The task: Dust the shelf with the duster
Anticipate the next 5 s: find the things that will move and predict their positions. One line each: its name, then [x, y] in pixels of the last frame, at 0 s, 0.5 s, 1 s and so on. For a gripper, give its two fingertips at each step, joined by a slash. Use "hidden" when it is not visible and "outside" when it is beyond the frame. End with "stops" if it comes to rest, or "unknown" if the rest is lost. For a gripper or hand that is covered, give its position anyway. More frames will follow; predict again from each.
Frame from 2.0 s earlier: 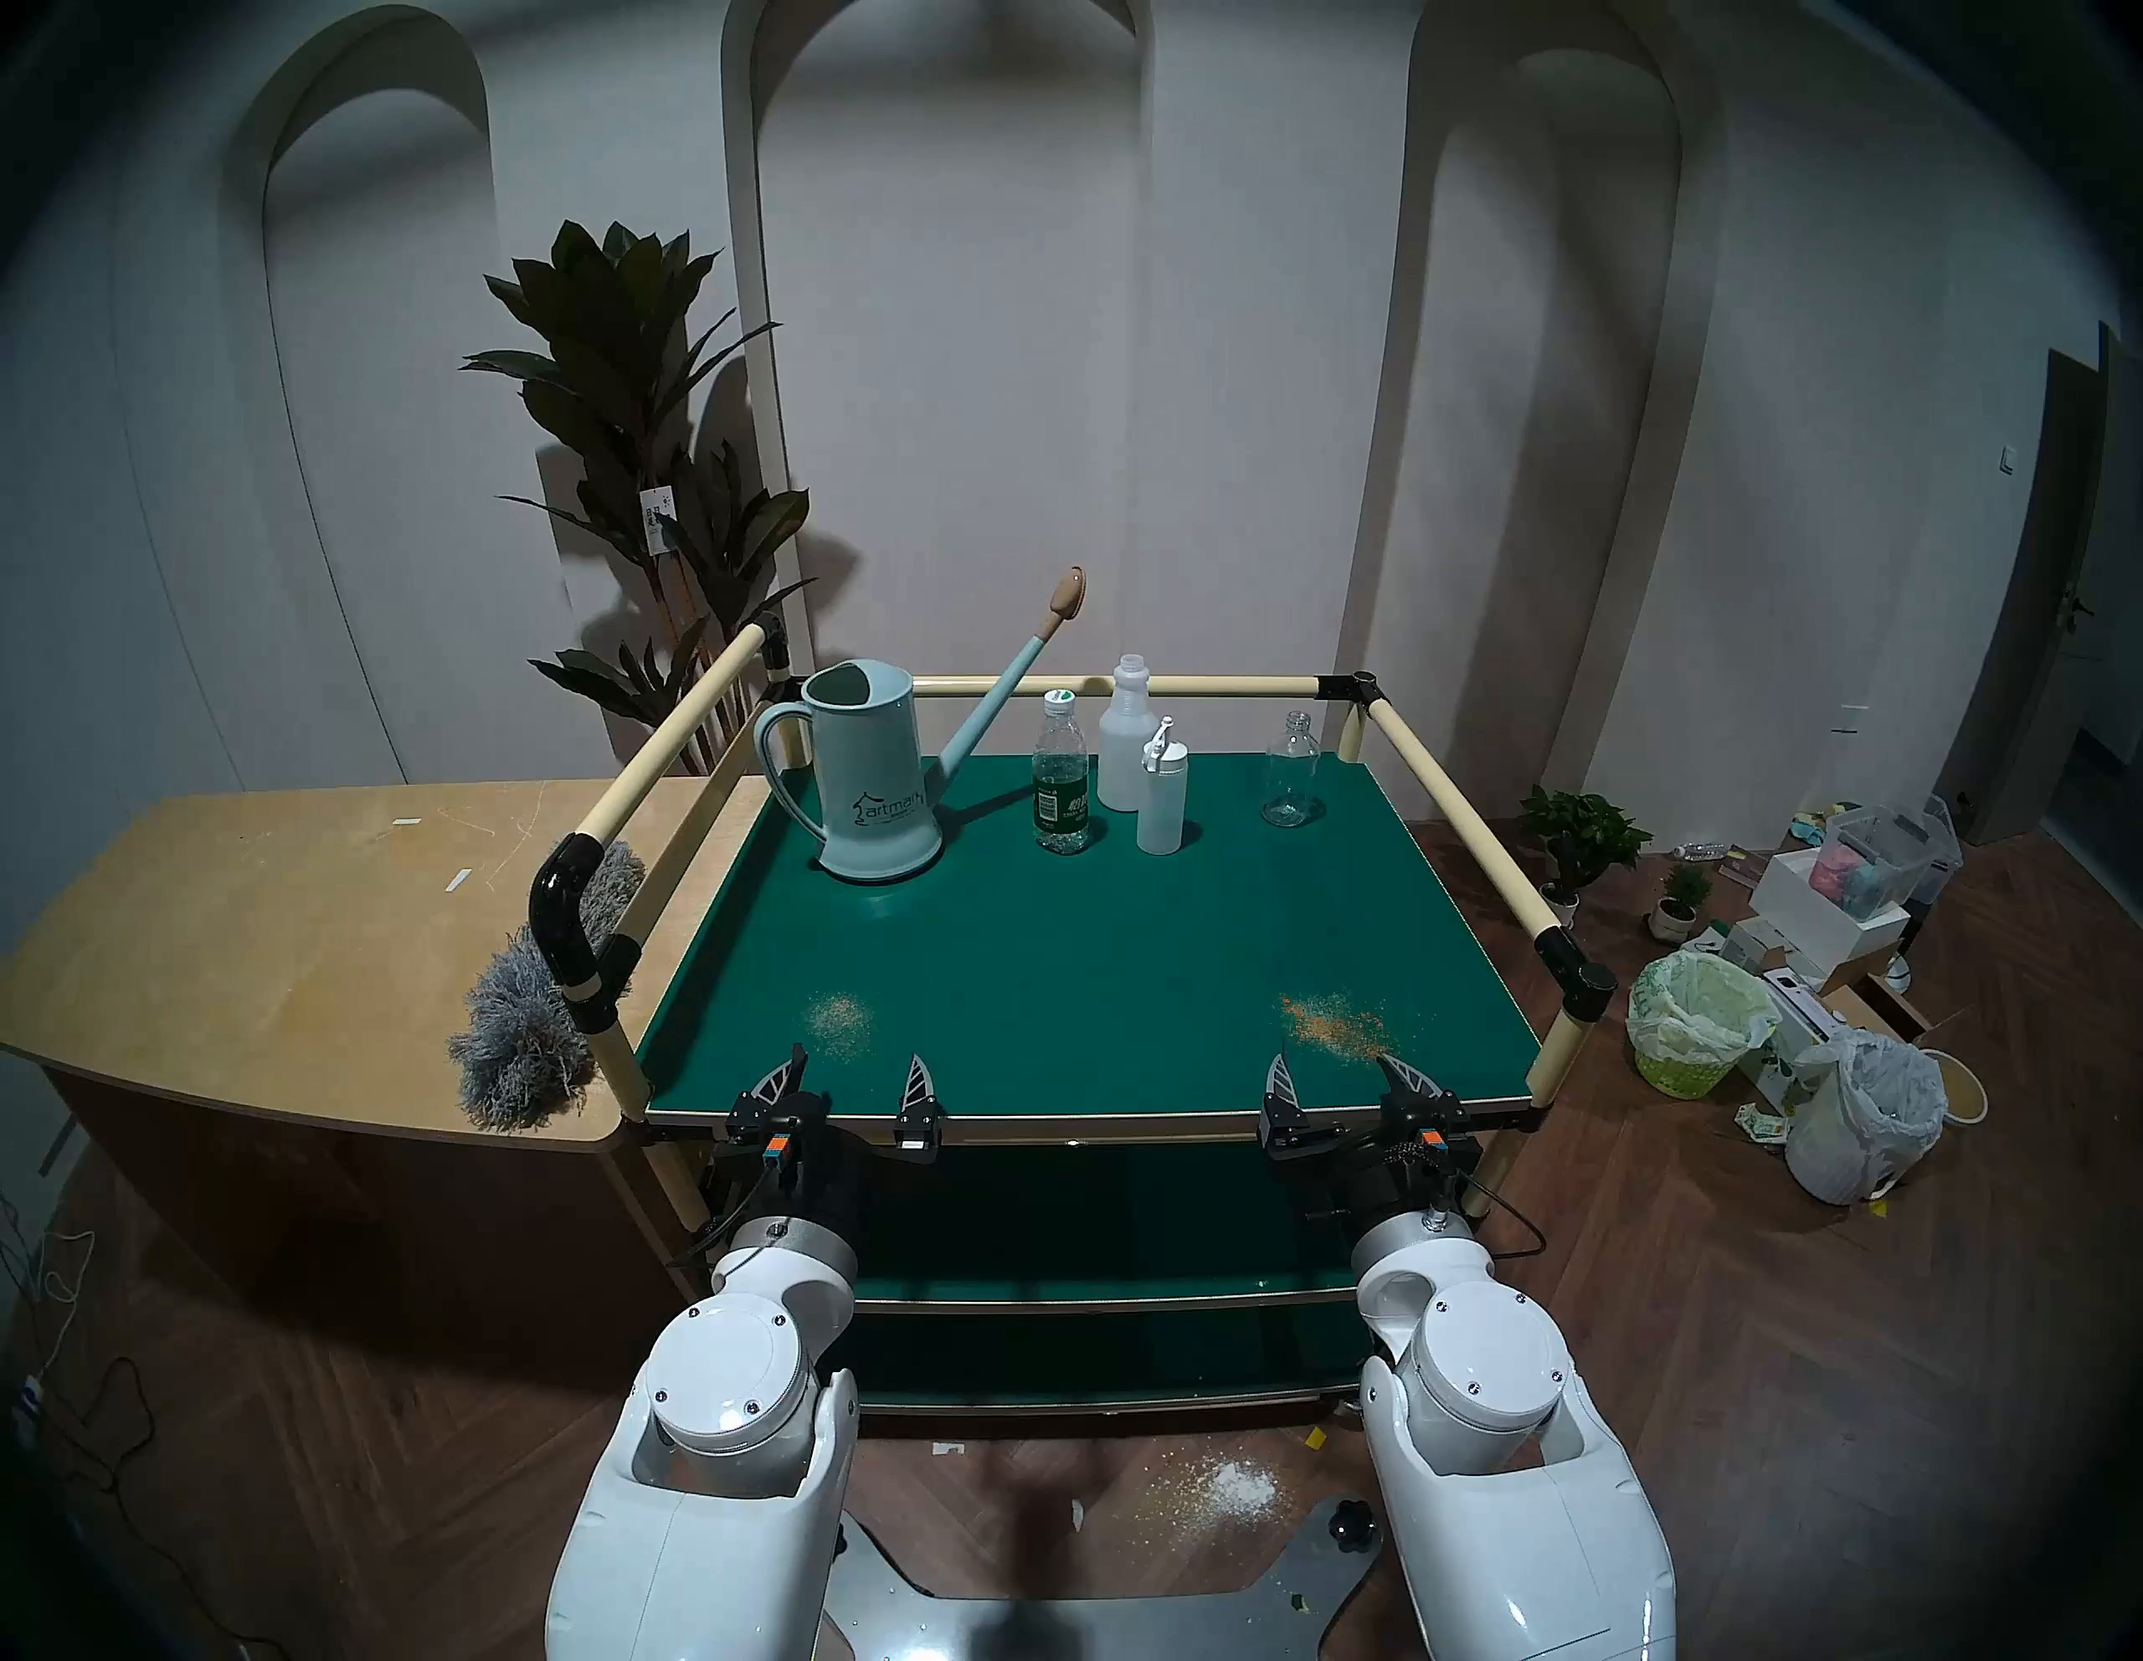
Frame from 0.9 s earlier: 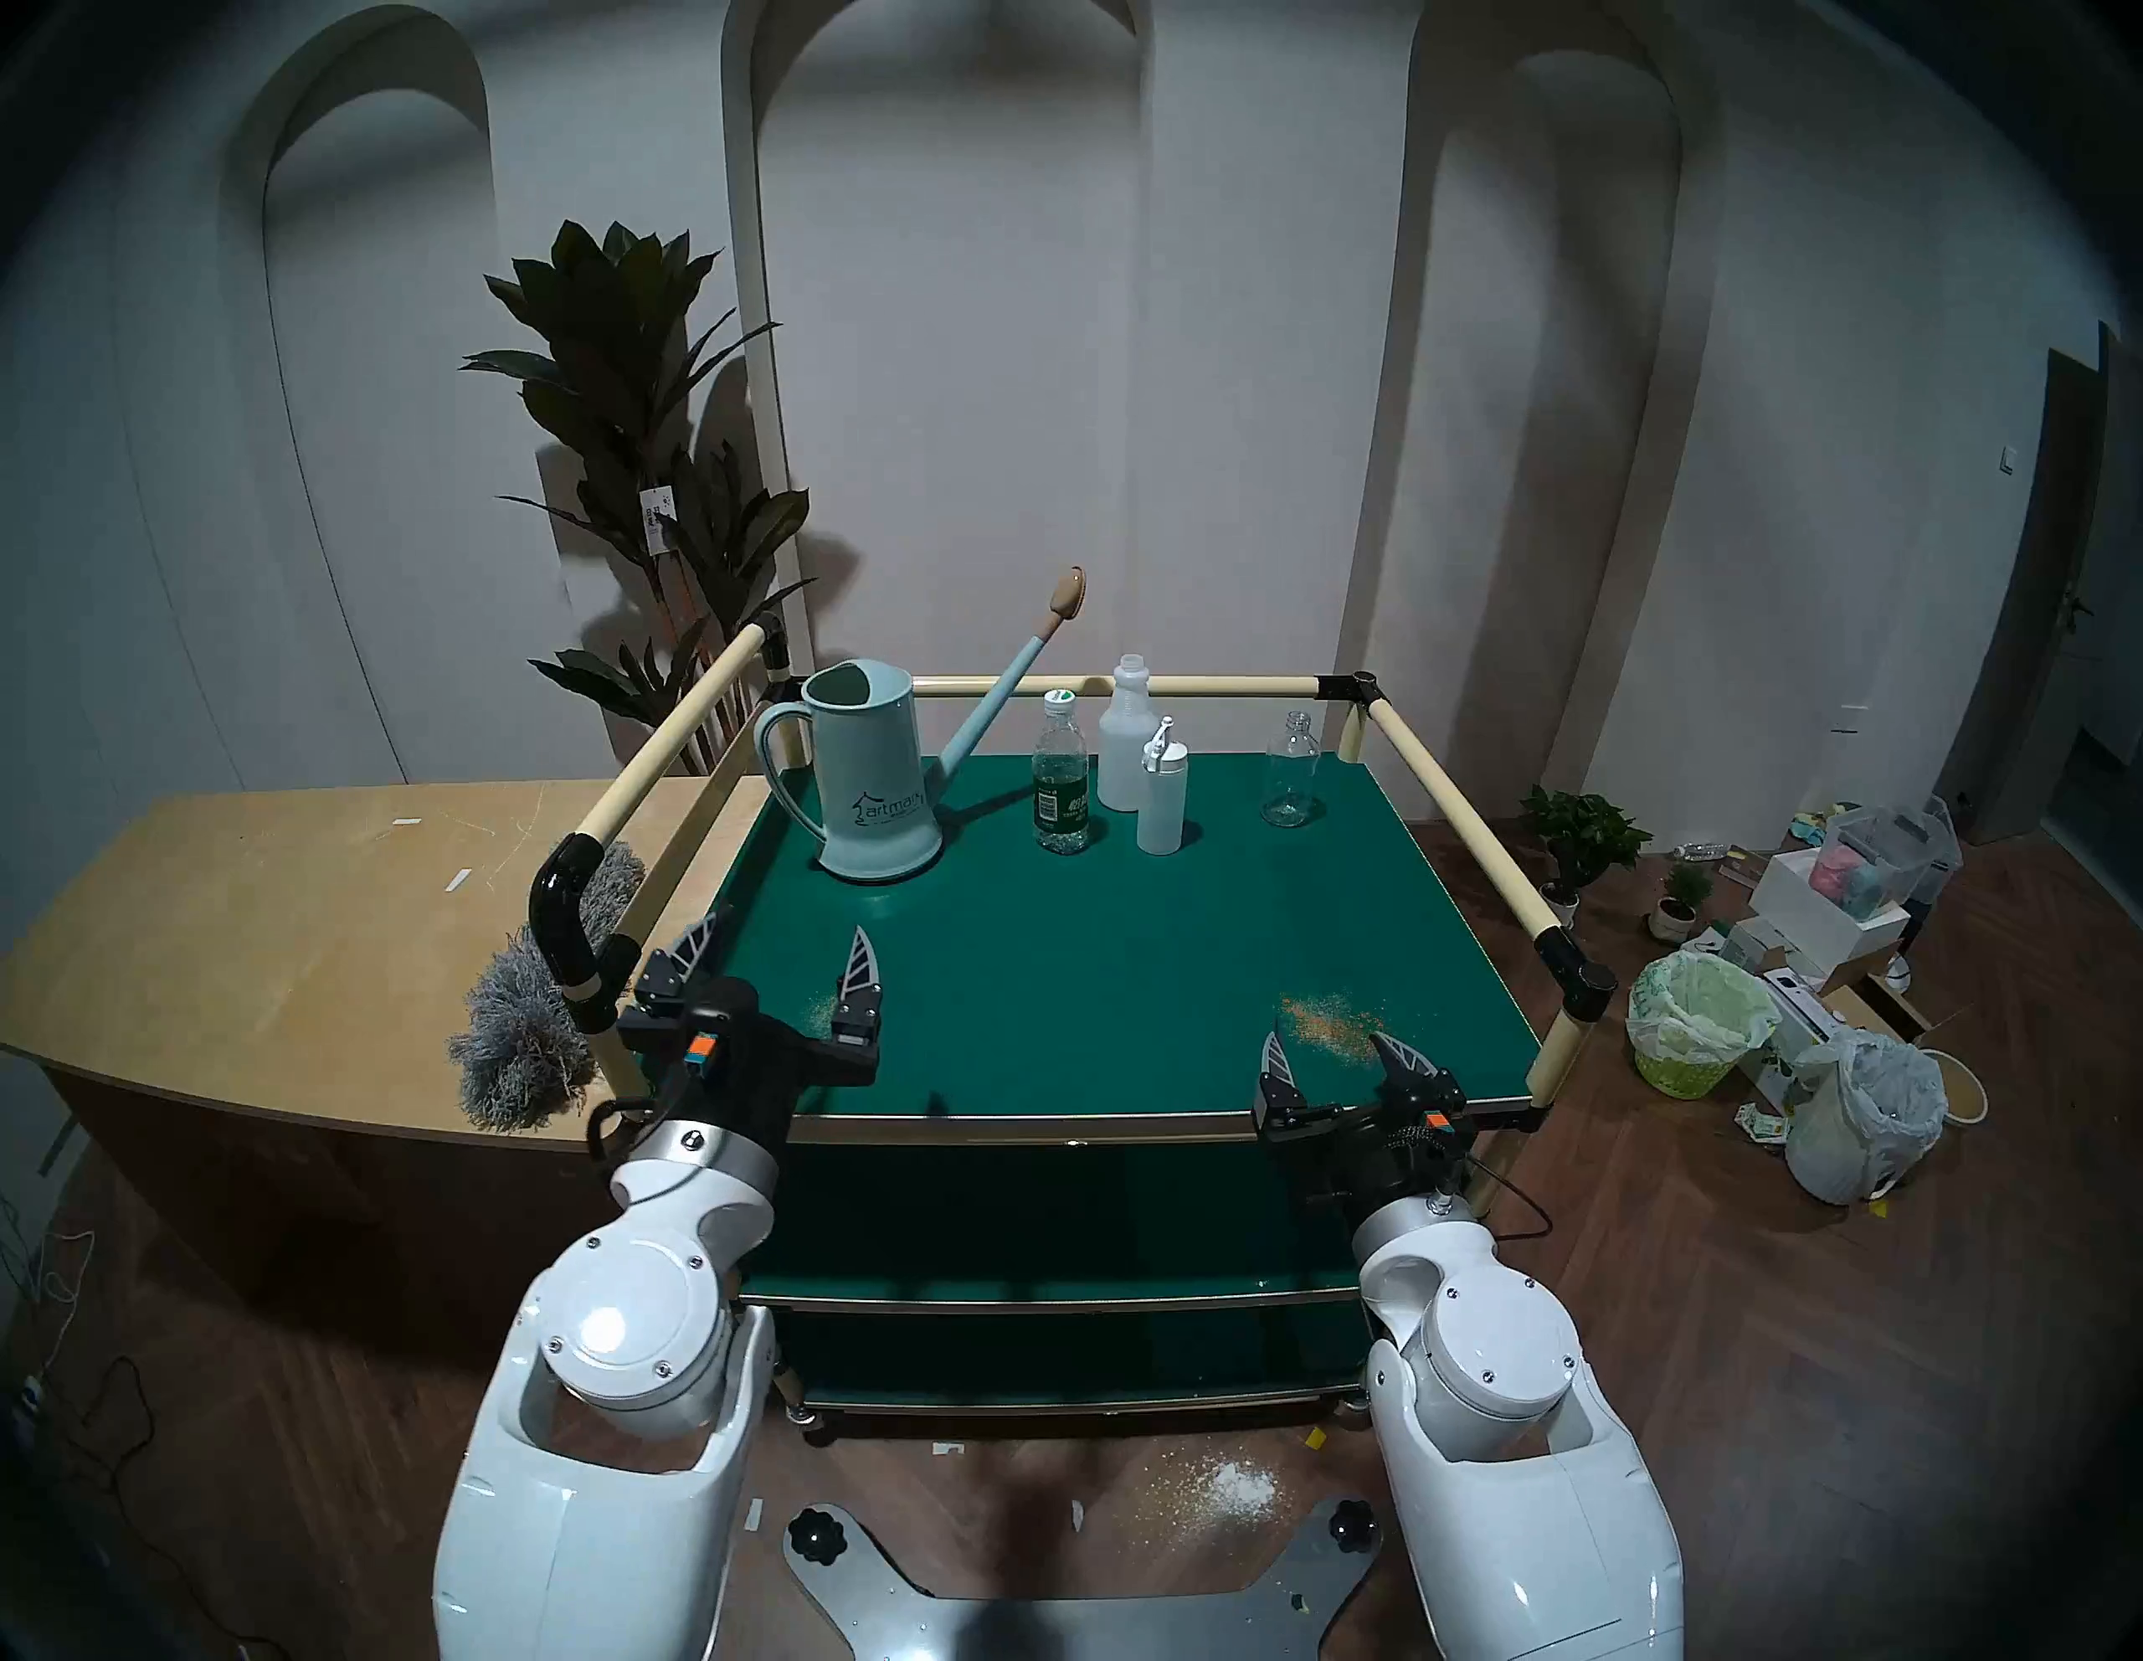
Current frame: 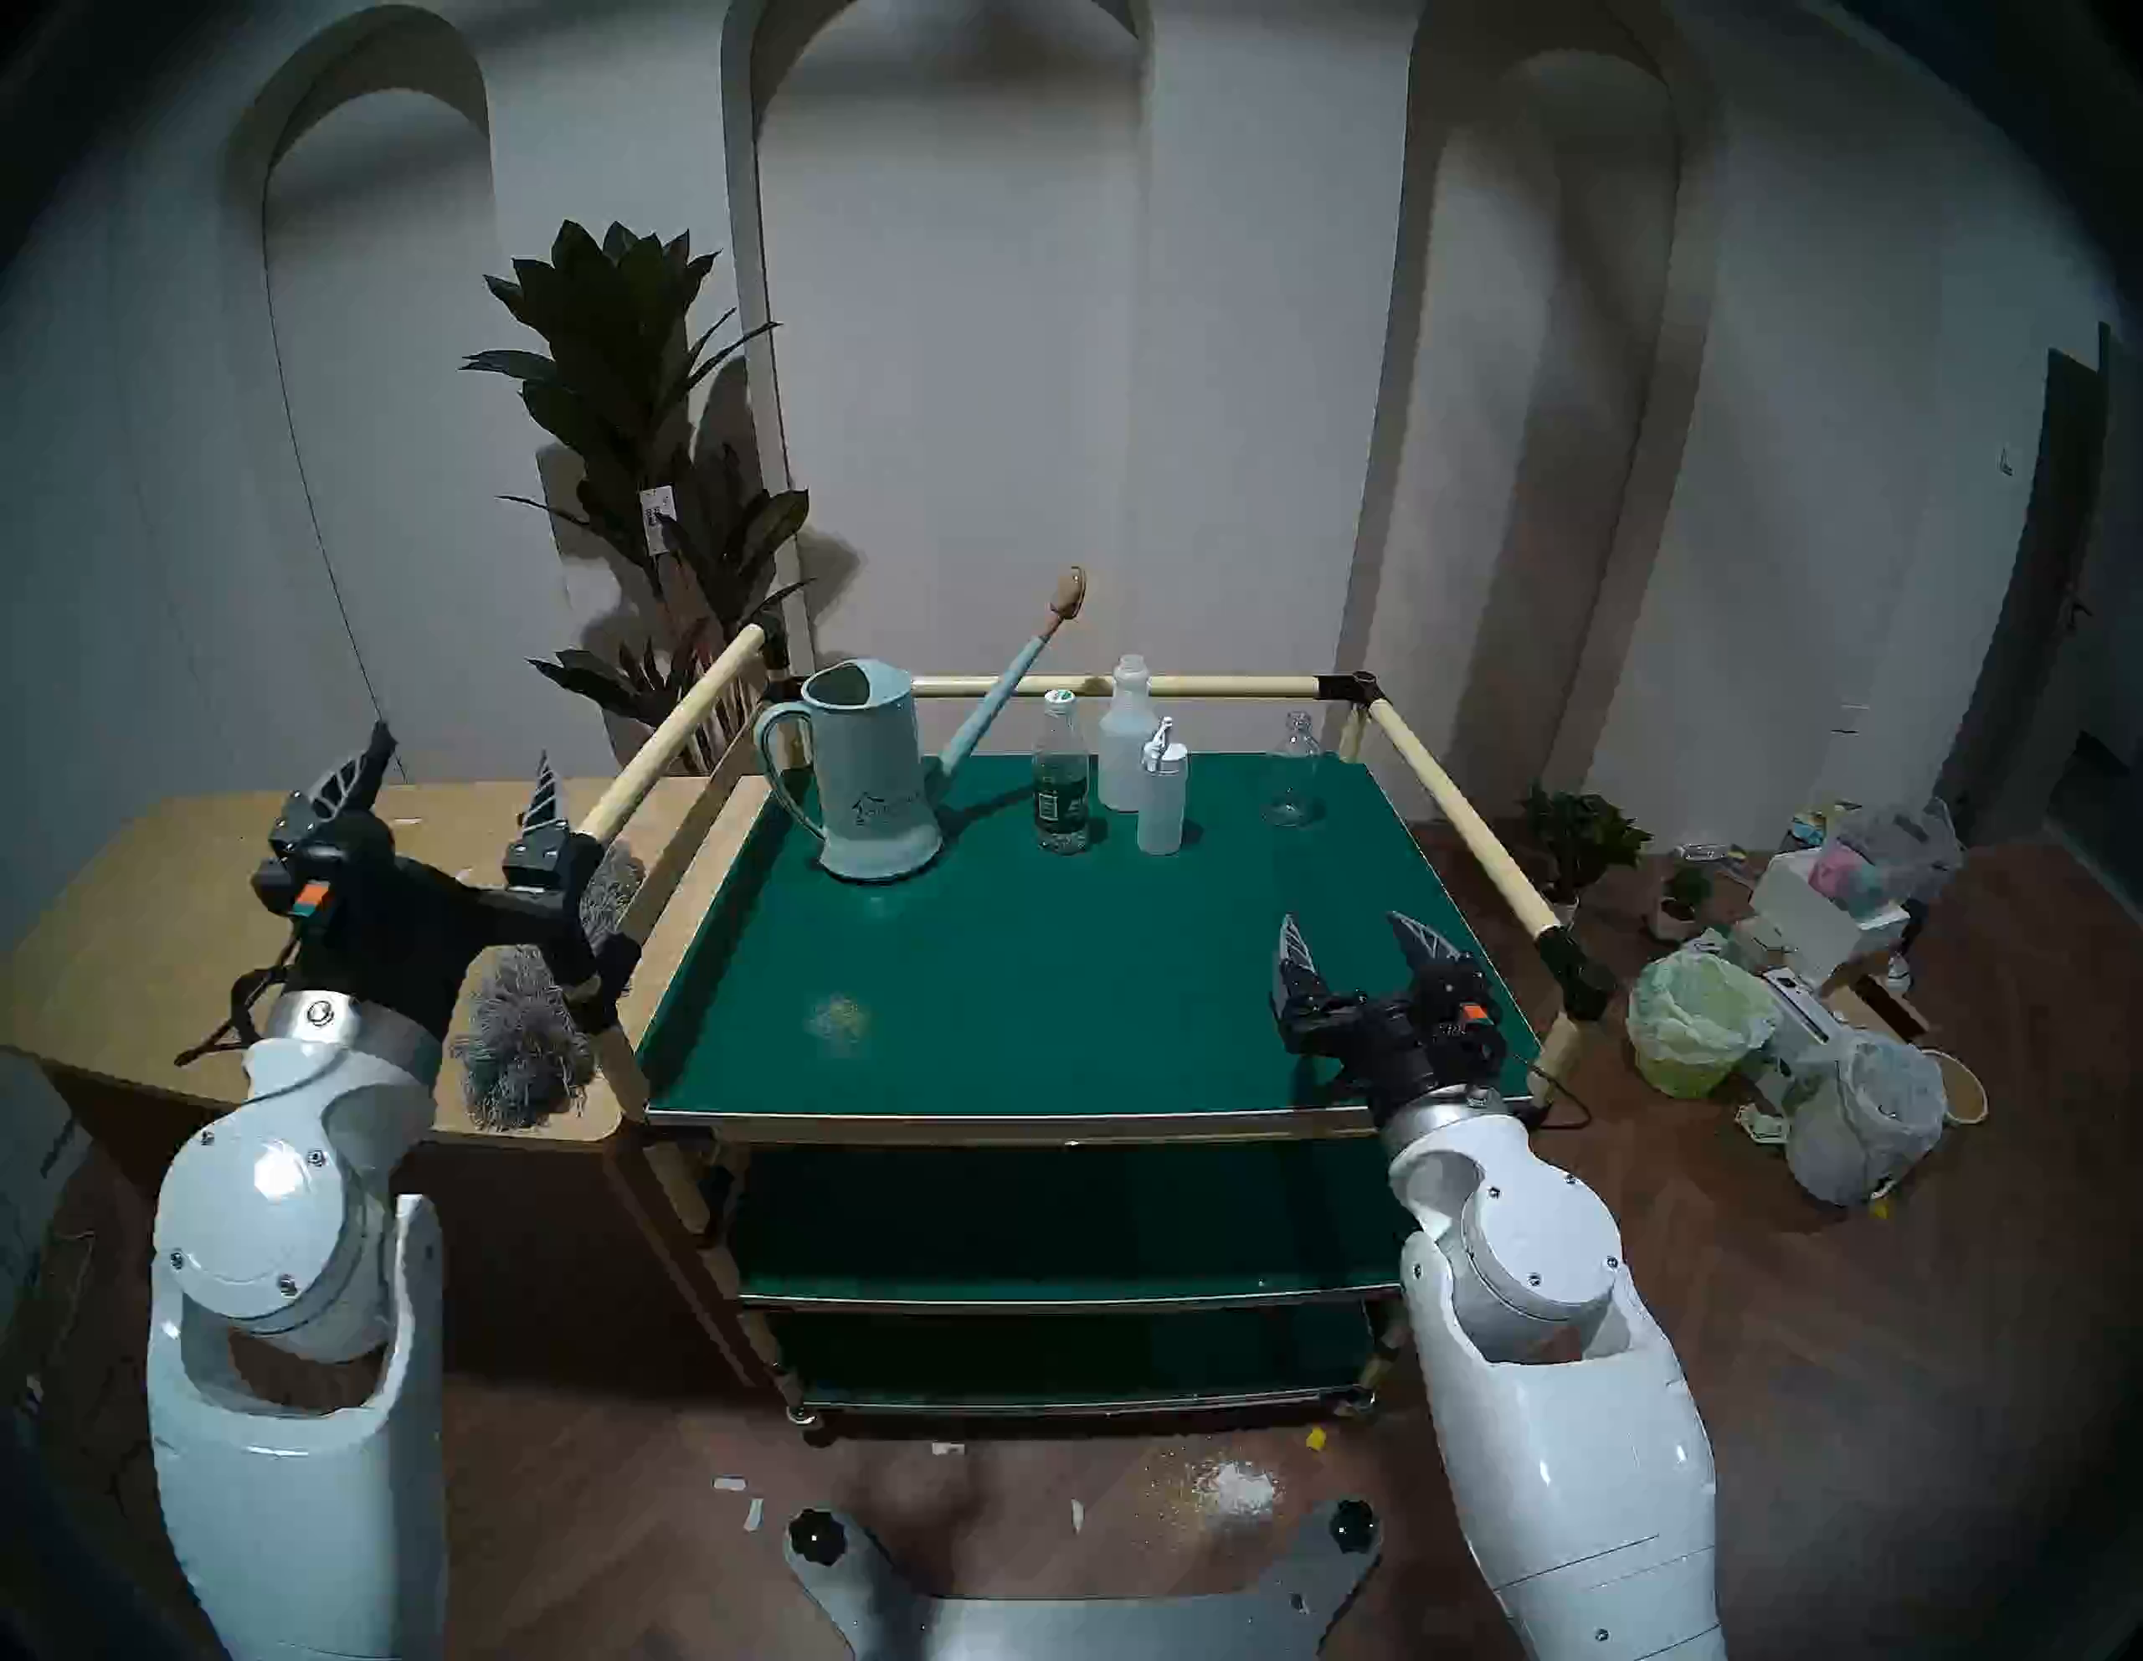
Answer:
robot's left gripper: [384, 747]/[532, 765] [276, 949]/[399, 954] [301, 1062]/[395, 1060] [374, 1045]/[465, 1049] [402, 1036]/[497, 1038] [422, 1010]/[515, 1004] [454, 1070]/[543, 1061] [456, 1051]/[544, 1042] [477, 1060]/[563, 1050] [468, 1053]/[554, 1040] [464, 1054]/[548, 1040]
robot's right gripper: [1374, 912]/[1277, 917] [1373, 857]/[1274, 862] [1388, 835]/[1291, 840] [1390, 847]/[1292, 852] [1402, 856]/[1303, 857] [1386, 849]/[1288, 853] [1381, 850]/[1282, 856] [1373, 855]/[1274, 863] [1380, 863]/[1280, 869] [1376, 872]/[1276, 879] [1370, 875]/[1270, 884]

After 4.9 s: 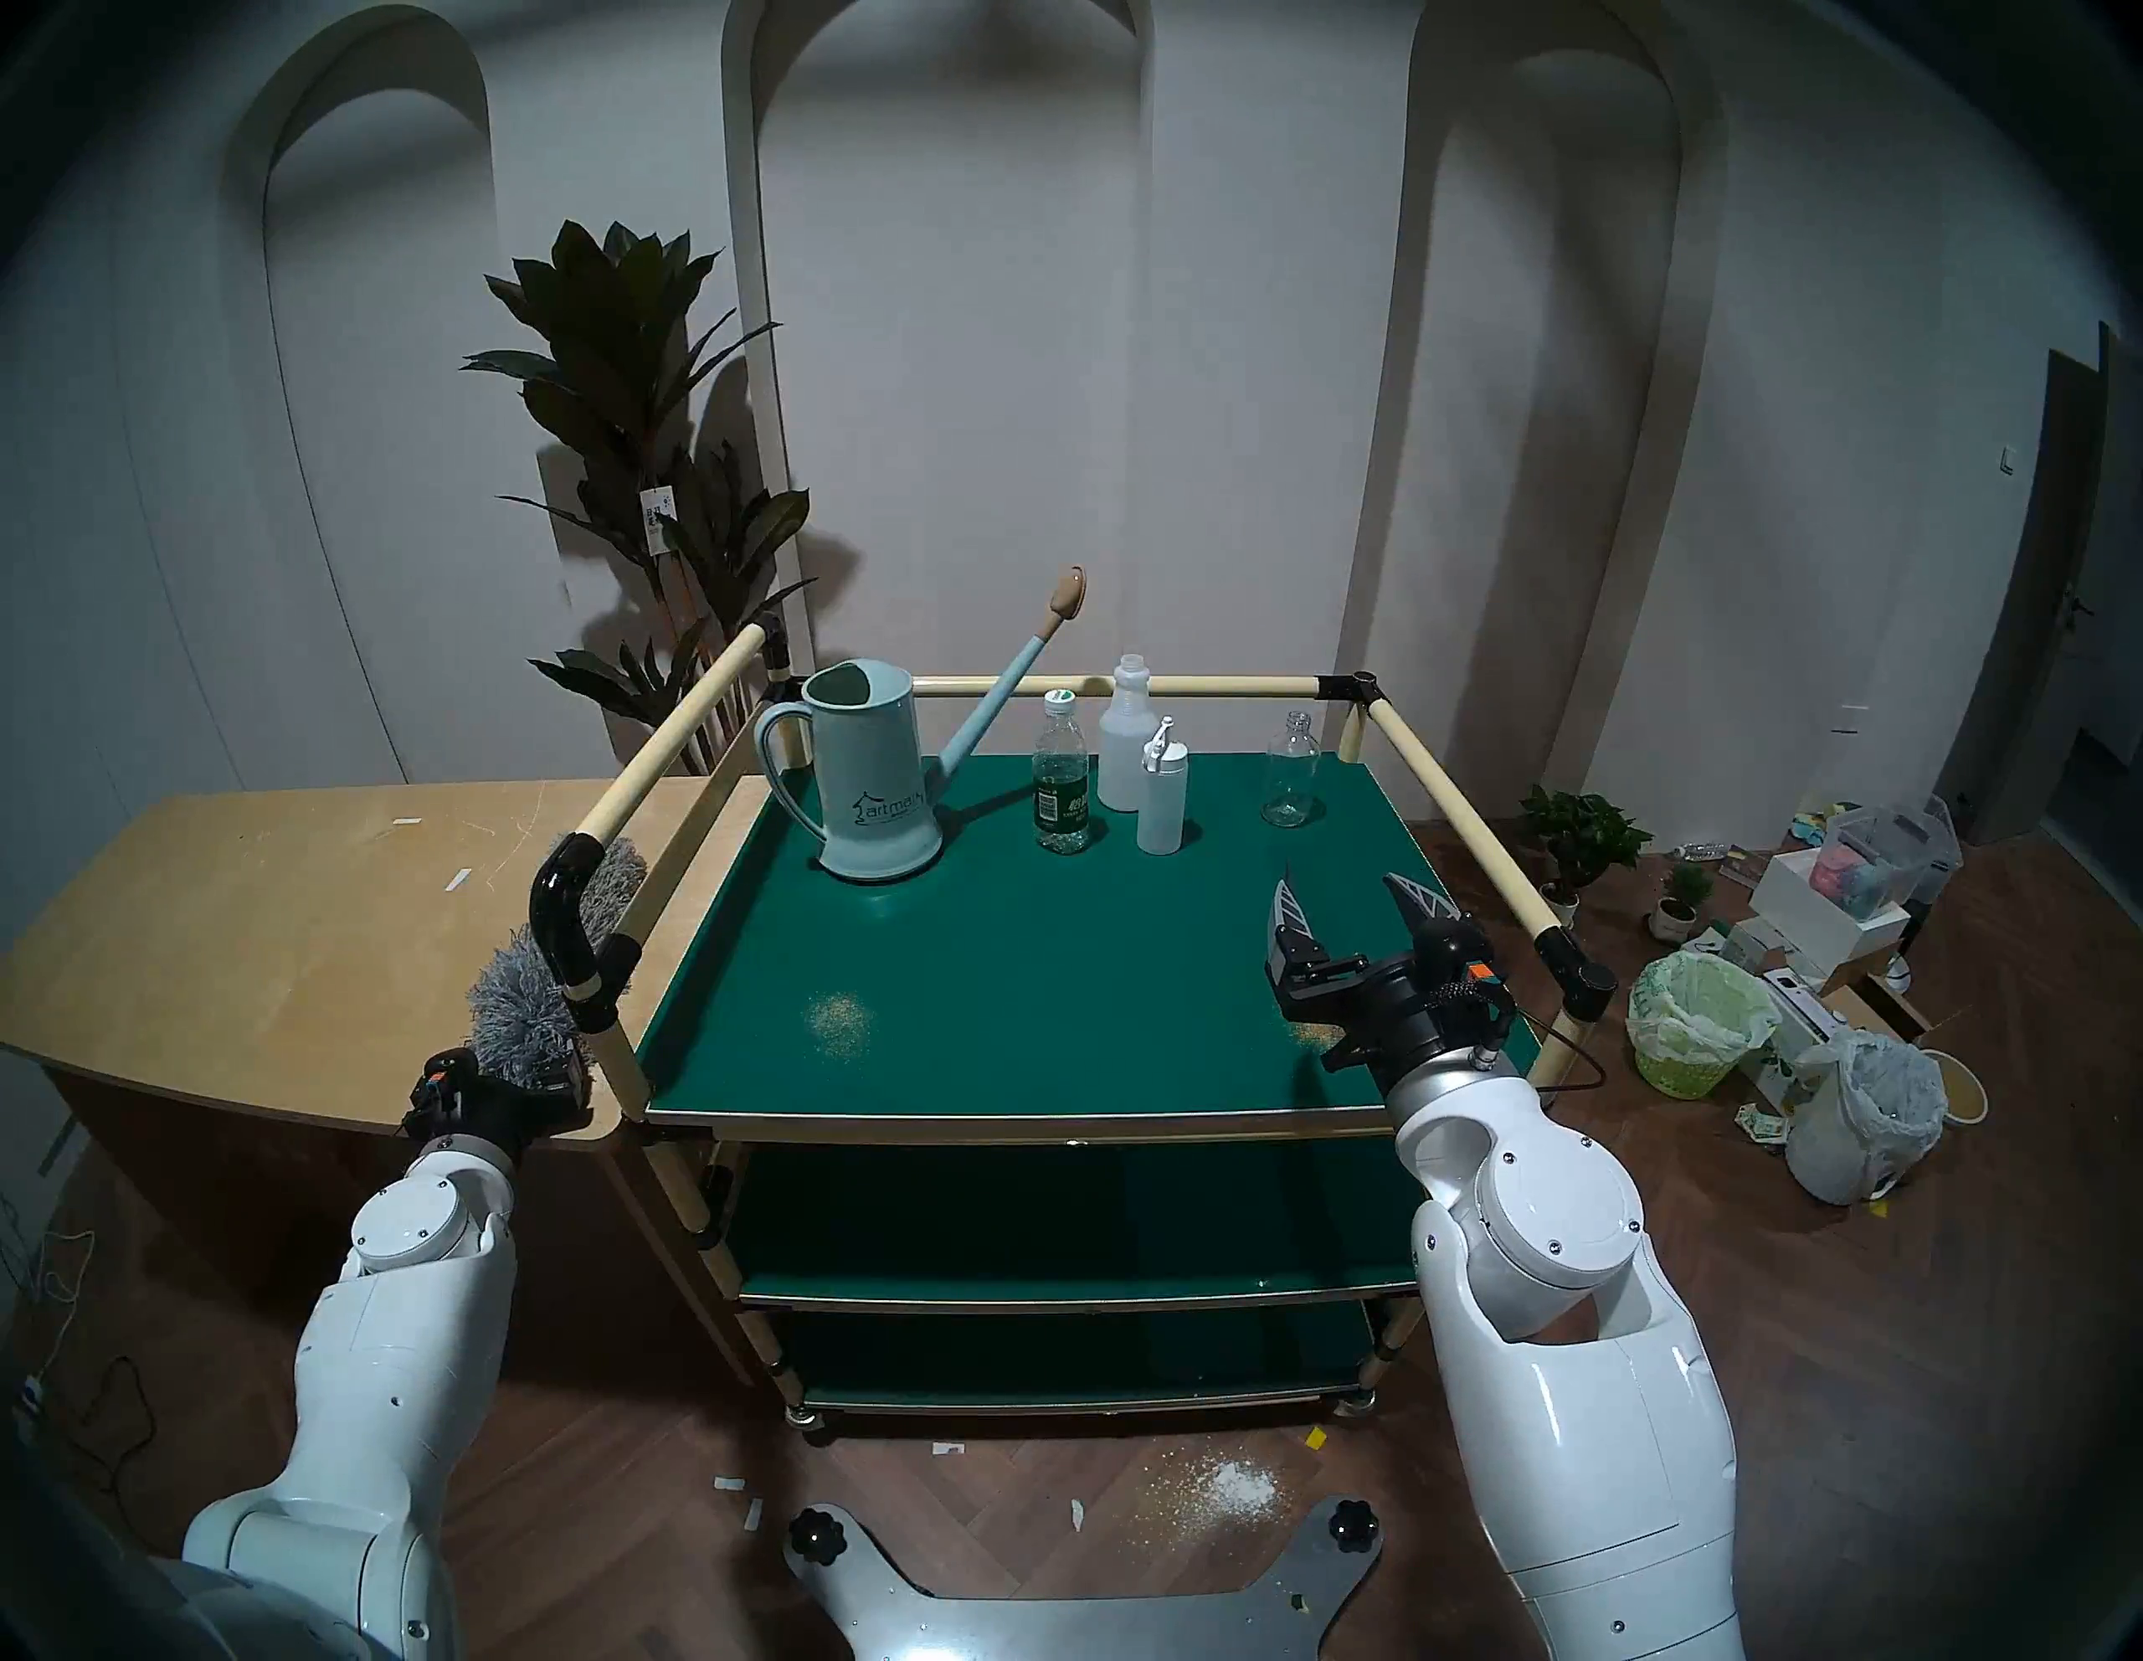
grey fluffy duster: [546, 978] [533, 965] [485, 932] [395, 852] [397, 726] [467, 632] [639, 625] [781, 682] [847, 762] [810, 839] [748, 902]
robot's left gripper: [464, 1057]/[548, 1042] [503, 1019]/[525, 1016] [446, 1008]/[468, 1004] [330, 919]/[354, 916] [270, 782]/[295, 781] [368, 701]/[394, 702] [553, 683]/[578, 687] [701, 747]/[724, 750] [771, 832]/[795, 833] [734, 891]/[762, 890] [691, 982]/[723, 980]
robot's right gripper: [1371, 875]/[1271, 883] [1371, 878]/[1271, 887] [1376, 882]/[1275, 890] [1382, 889]/[1284, 895] [1410, 868]/[1312, 873] [1424, 851]/[1328, 855] [1428, 860]/[1334, 863] [1439, 845]/[1346, 848] [1441, 827]/[1351, 829] [1456, 743]/[1364, 745] [1475, 670]/[1382, 671]

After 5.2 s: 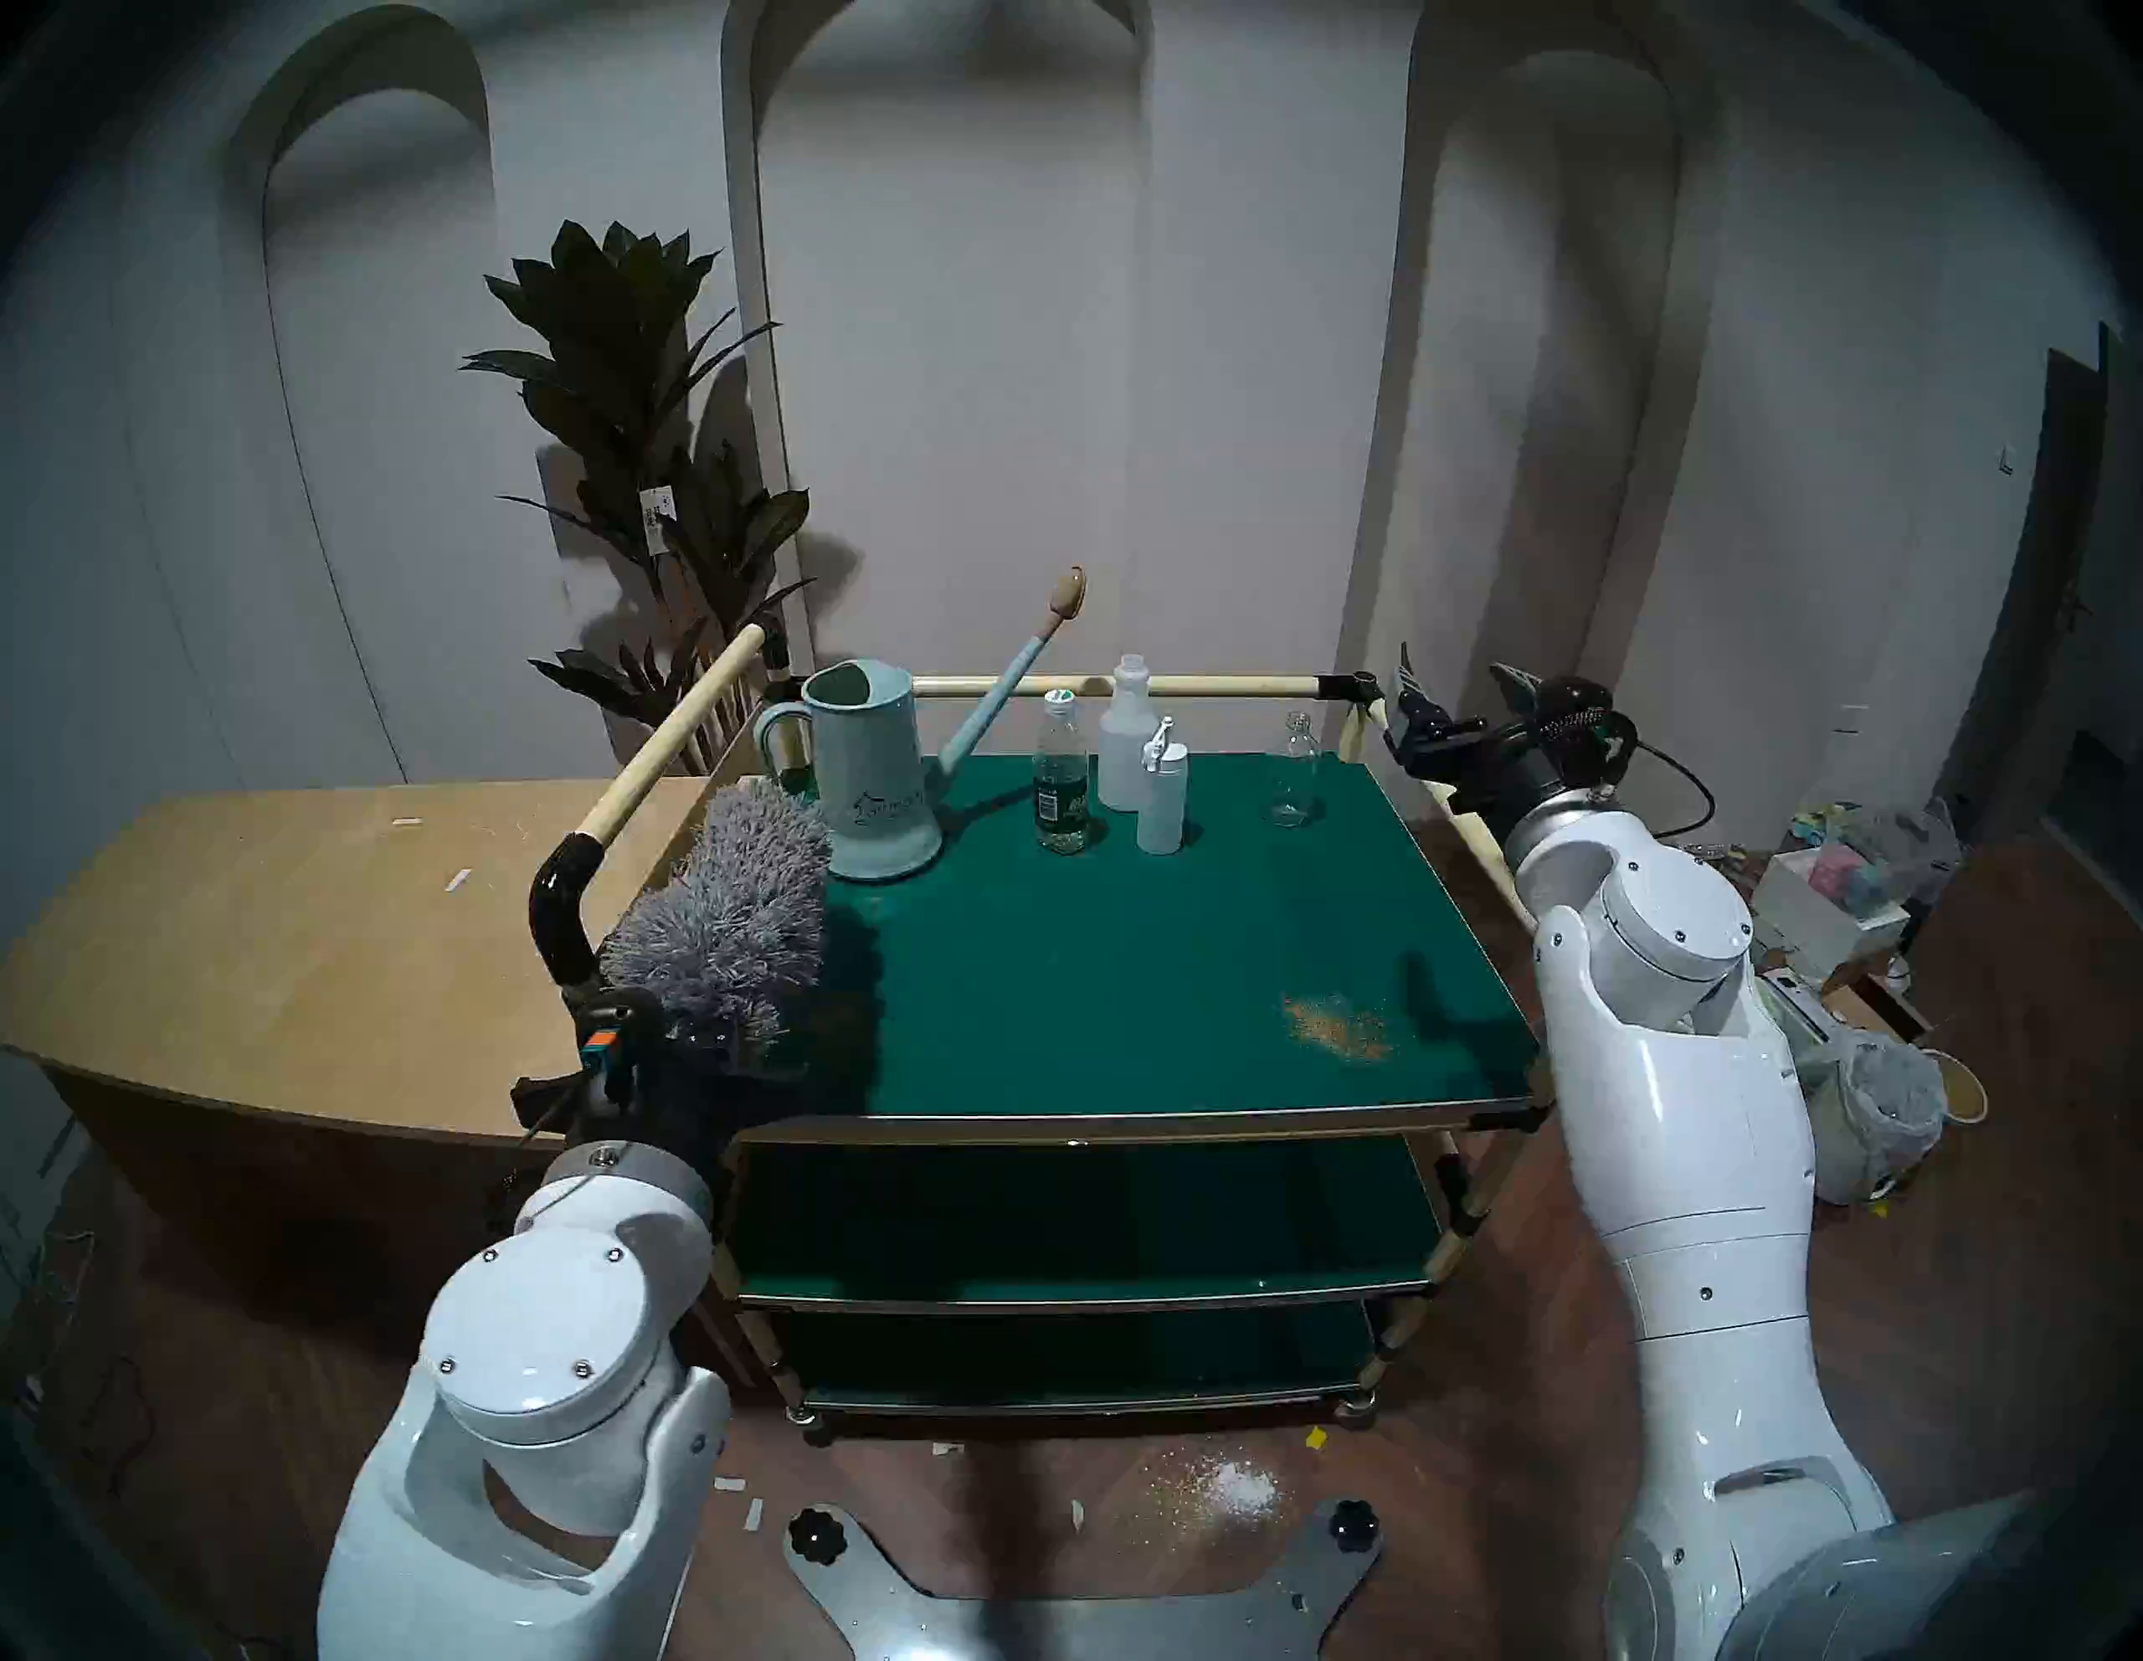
grey fluffy duster: [720, 928] [706, 982] [713, 978] [701, 1008] [720, 1021] [741, 1023] [765, 1021] [807, 1025] [869, 1023] [865, 991] [834, 1007]
robot's left gripper: [676, 990]/[709, 989] [684, 1064]/[715, 1064] [681, 1053]/[711, 1050] [647, 1084]/[674, 1079] [672, 1122]/[697, 1118] [702, 1112]/[725, 1109] [725, 1123]/[747, 1120] [774, 1126]/[795, 1126] [834, 1150]/[854, 1151] [812, 1030]/[830, 1030] [787, 1094]/[790, 1094]
robot's right gripper: [1475, 663]/[1383, 663] [1474, 656]/[1382, 656] [1475, 675]/[1381, 672] [1453, 675]/[1355, 675] [1448, 665]/[1347, 663] [1458, 666]/[1357, 663] [1473, 663]/[1373, 659] [1496, 663]/[1397, 657] [1526, 673]/[1429, 663] [1537, 692]/[1442, 681] [1515, 689]/[1422, 680]

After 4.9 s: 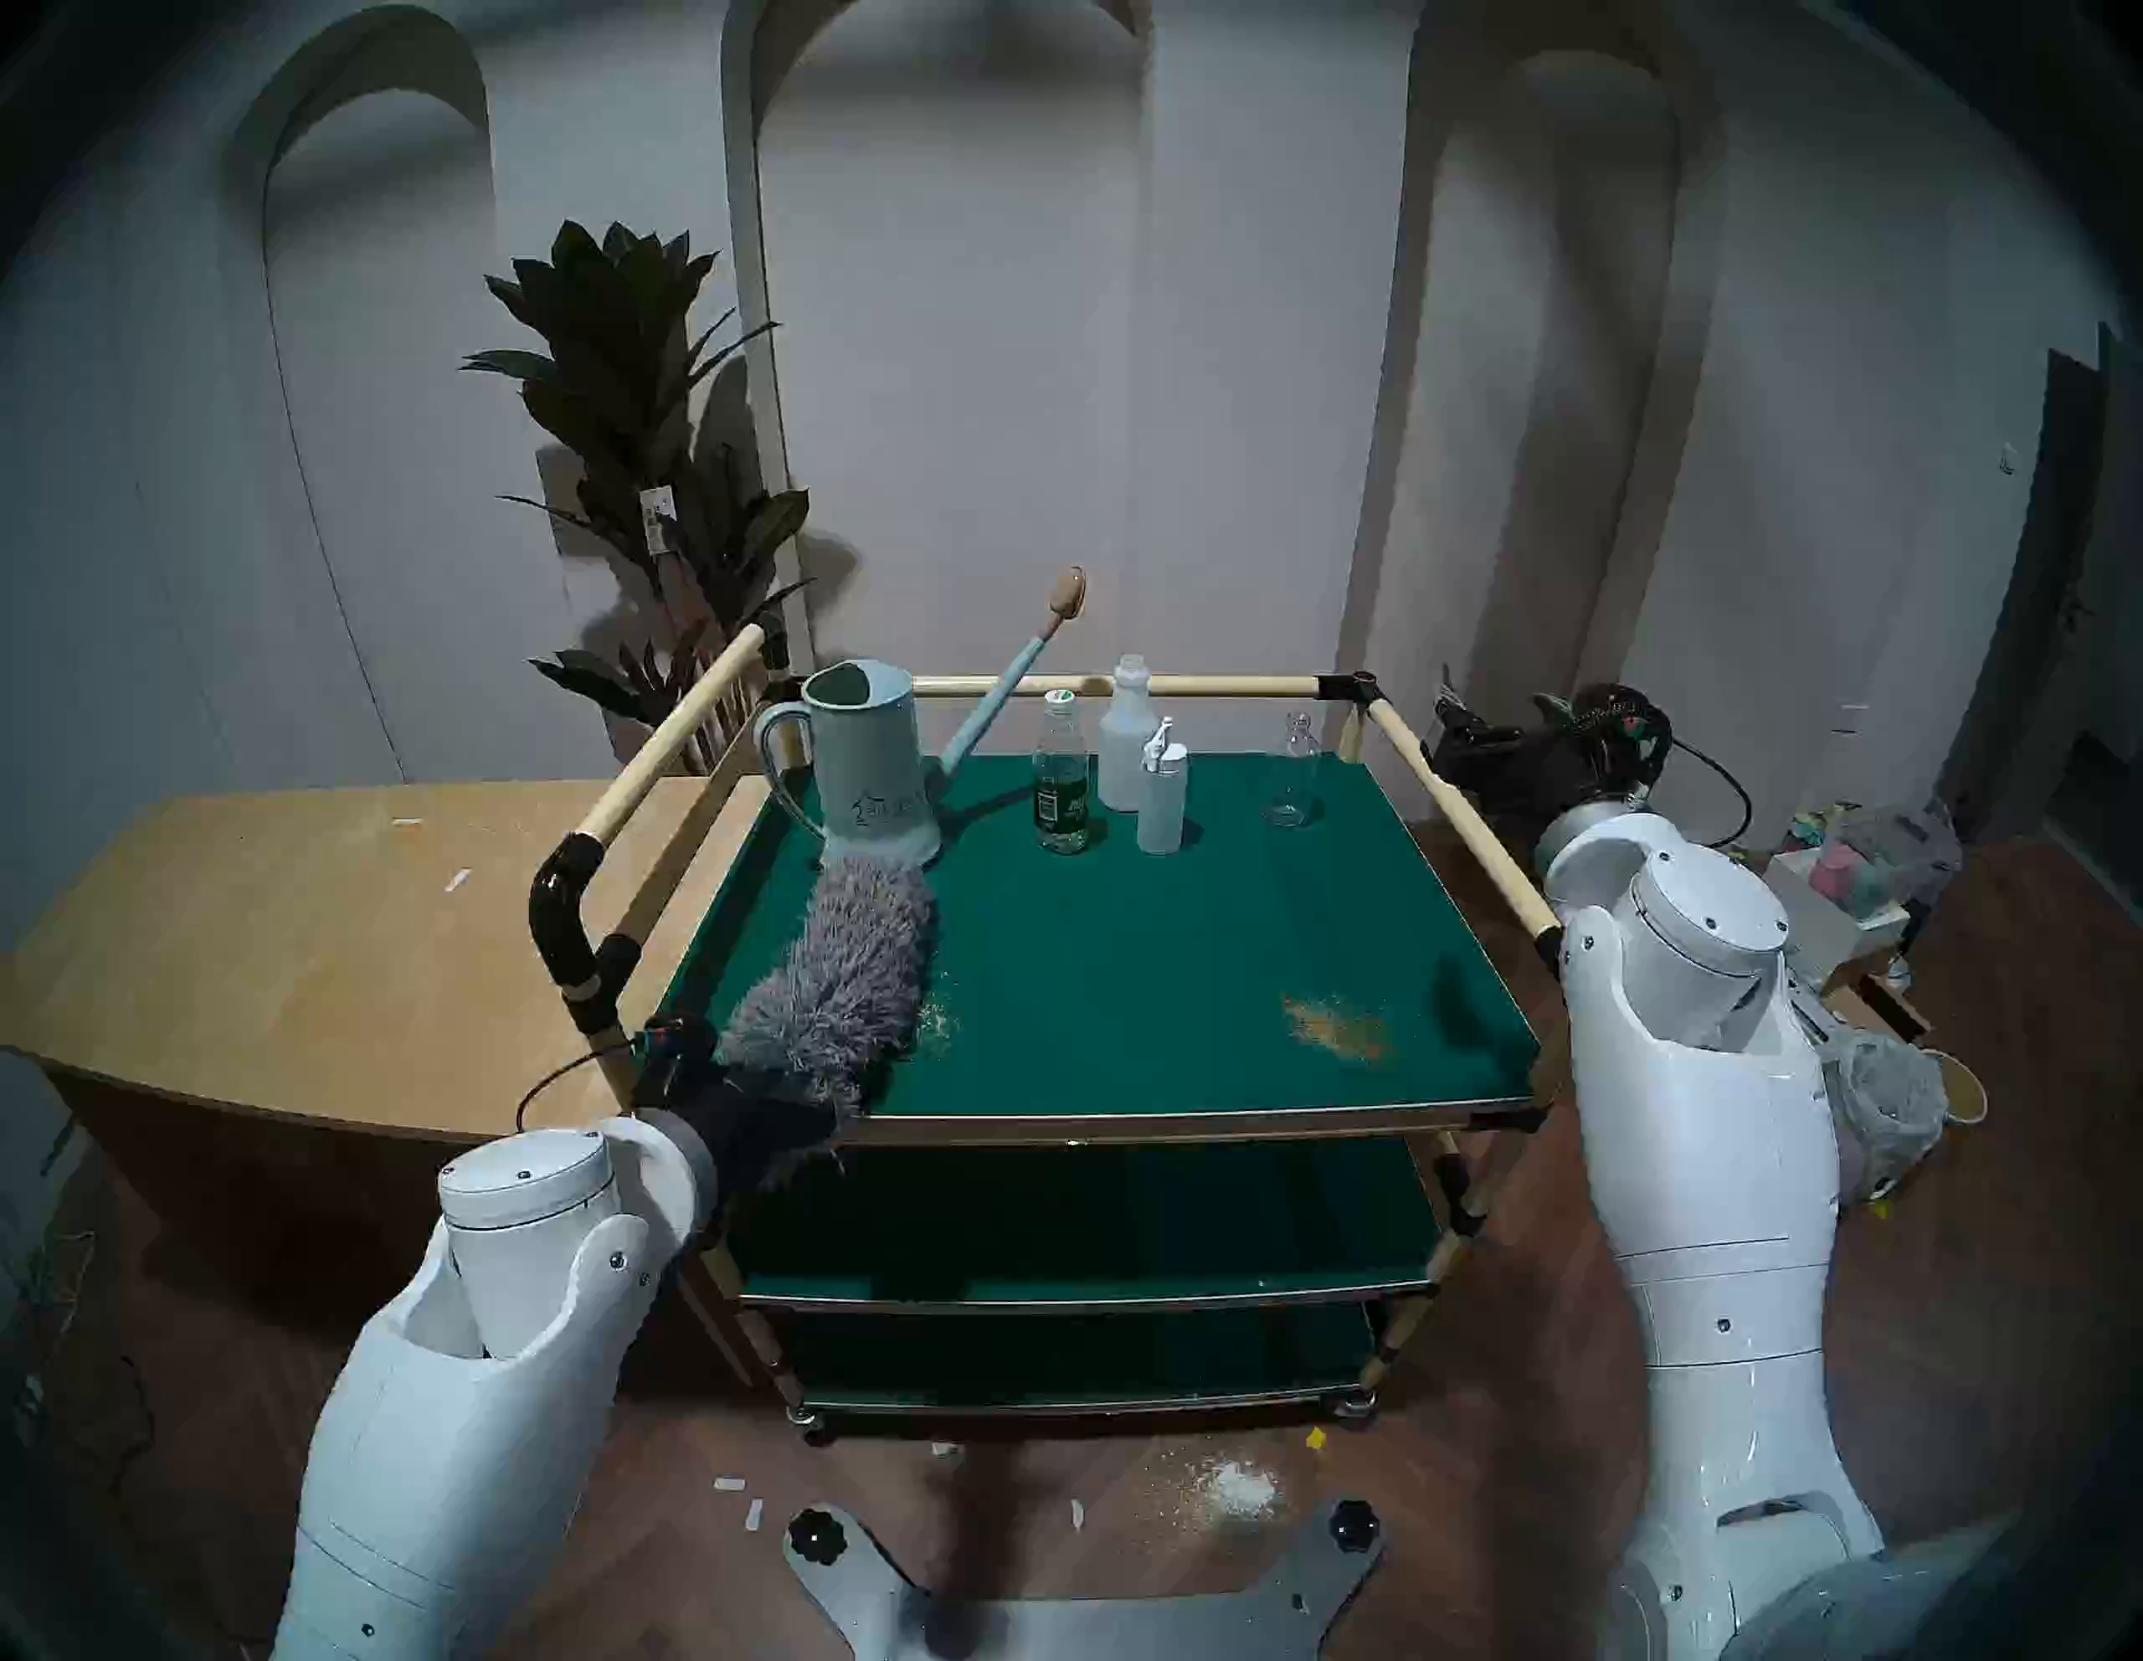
grey fluffy duster: [830, 1001] [853, 1028] [903, 1041] [966, 1041] [1037, 1043] [1104, 1047] [1163, 1048] [1215, 1081] [1266, 1135] [1316, 1189] [1322, 1153]
robot's left gripper: [783, 1074]/[787, 1074] [815, 1119]/[818, 1119] [864, 1130]/[867, 1130] [919, 1133]/[921, 1133] [983, 1126]/[986, 1126] [1035, 1127]/[1038, 1128] [1095, 1119]/[1097, 1120] [1139, 1118]/[1142, 1120] [1171, 1160]/[1174, 1162] [1203, 1239]/[1205, 1240] [1208, 1227]/[1210, 1227]
robot's right gripper: [1519, 691]/[1425, 682] [1531, 684]/[1435, 675] [1560, 679]/[1463, 667] [1573, 681]/[1476, 668] [1597, 681]/[1500, 666] [1619, 691]/[1525, 672] [1643, 701]/[1552, 678] [1652, 699]/[1561, 675] [1663, 697]/[1572, 672] [1666, 700]/[1574, 676] [1661, 718]/[1569, 699]

